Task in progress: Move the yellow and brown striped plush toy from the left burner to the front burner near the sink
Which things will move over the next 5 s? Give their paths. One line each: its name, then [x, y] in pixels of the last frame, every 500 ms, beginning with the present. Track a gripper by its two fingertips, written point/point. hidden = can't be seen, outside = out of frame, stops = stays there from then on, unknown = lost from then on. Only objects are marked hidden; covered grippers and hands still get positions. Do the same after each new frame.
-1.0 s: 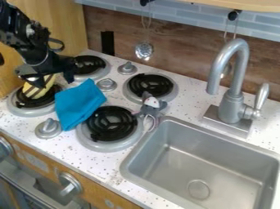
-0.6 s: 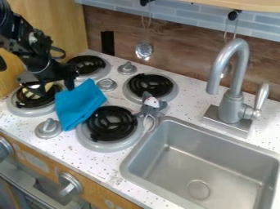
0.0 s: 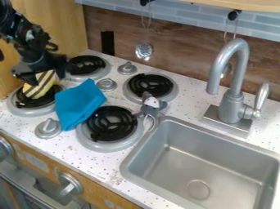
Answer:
yellow and brown striped plush toy: [39, 84] [39, 84] [38, 84] [39, 85] [44, 90] [50, 95] [85, 111] [105, 114] [110, 111] [113, 114] [114, 116]
black robot gripper: [35, 86]/[62, 79] [27, 89]/[55, 82] [27, 97]/[52, 89] [33, 96]/[48, 91] [39, 103]/[54, 93] [45, 111]/[60, 96] [77, 127]/[93, 112] [97, 130]/[114, 118] [97, 125]/[118, 116] [91, 124]/[117, 118] [88, 122]/[117, 121]

